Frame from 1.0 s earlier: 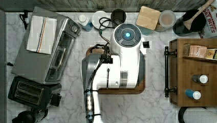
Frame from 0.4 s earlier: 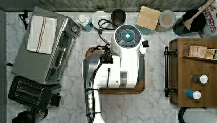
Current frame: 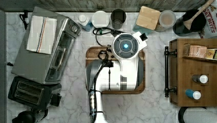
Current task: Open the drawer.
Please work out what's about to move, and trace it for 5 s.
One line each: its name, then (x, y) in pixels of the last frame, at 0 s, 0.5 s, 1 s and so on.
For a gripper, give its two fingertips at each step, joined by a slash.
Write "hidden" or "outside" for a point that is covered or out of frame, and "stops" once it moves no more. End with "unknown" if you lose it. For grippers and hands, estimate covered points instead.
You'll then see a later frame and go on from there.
gripper: (131, 54)/(115, 50) (149, 58)/(133, 57) (170, 64)/(154, 61) (181, 65)/(165, 61) (172, 69)/(157, 67) (170, 63)/(155, 61) (170, 63)/(155, 62) (169, 65)/(155, 64) (169, 67)/(155, 65) (169, 68)/(155, 66) (168, 69)/(154, 68)

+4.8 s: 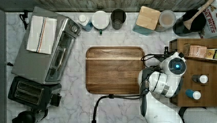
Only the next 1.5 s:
wooden drawer with black handle: (195, 72) (191, 72) (177, 72) (163, 72)
gripper: (169, 69)/(155, 68) (166, 69)/(153, 67) (151, 67)/(138, 63) (134, 67)/(121, 64)

